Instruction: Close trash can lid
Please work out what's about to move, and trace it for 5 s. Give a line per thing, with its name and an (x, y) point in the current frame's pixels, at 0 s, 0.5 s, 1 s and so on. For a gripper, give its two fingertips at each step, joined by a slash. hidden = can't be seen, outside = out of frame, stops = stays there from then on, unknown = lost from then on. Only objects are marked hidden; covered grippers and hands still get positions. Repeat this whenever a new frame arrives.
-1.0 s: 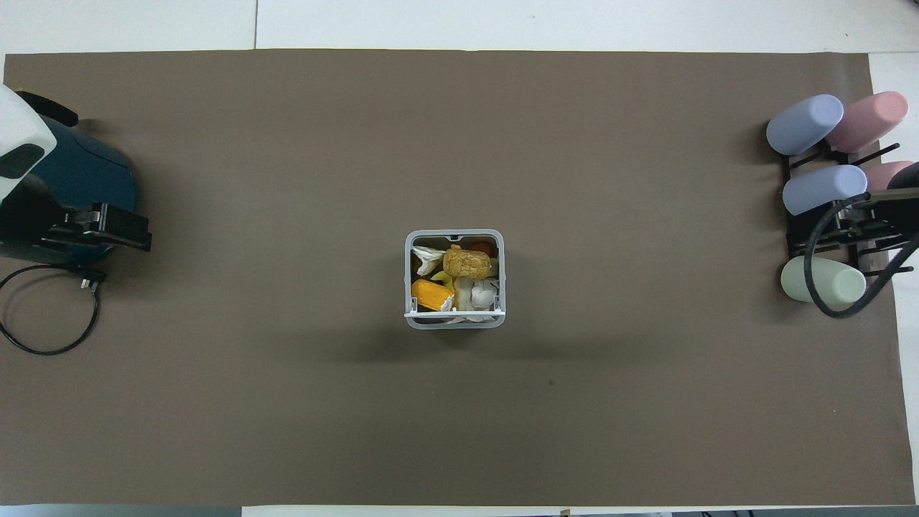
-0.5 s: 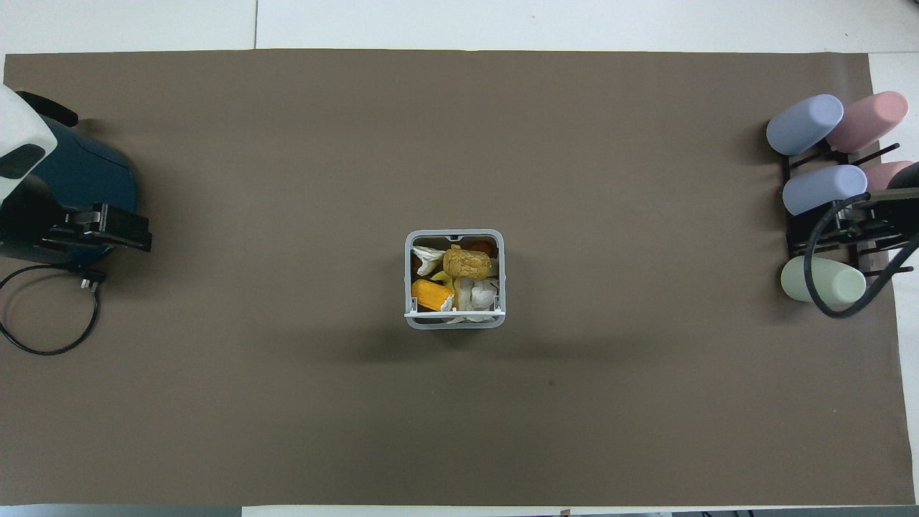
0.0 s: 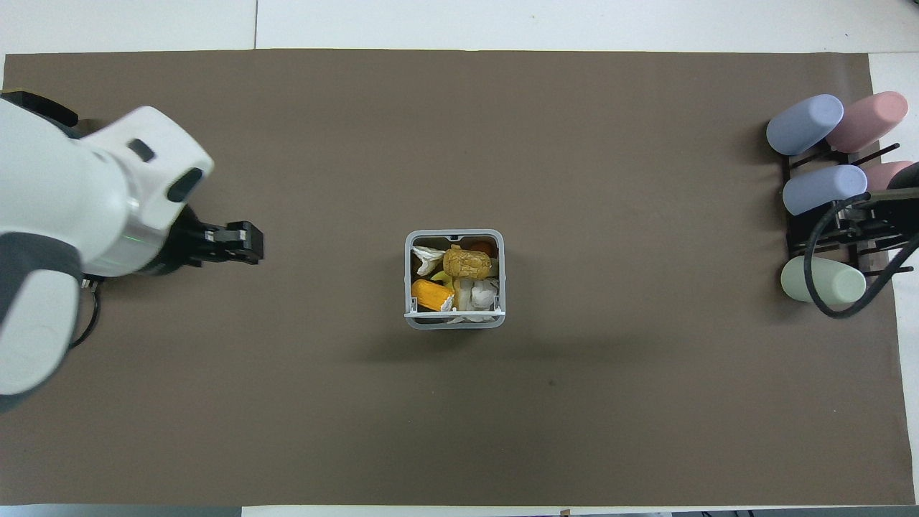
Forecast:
white trash can lid: (455, 316) (455, 316) (455, 316) (455, 296) (455, 280) stops
robot's left gripper: (239, 247)/(179, 251) (416, 338)/(415, 338) (447, 323)/(446, 323) (448, 279)/(447, 279) (444, 245)/(444, 245) (445, 243)/(444, 243) (444, 243)/(443, 243) (351, 223)/(346, 224) (157, 226)/(96, 230) (117, 242)/(41, 242) (130, 240)/(51, 237)

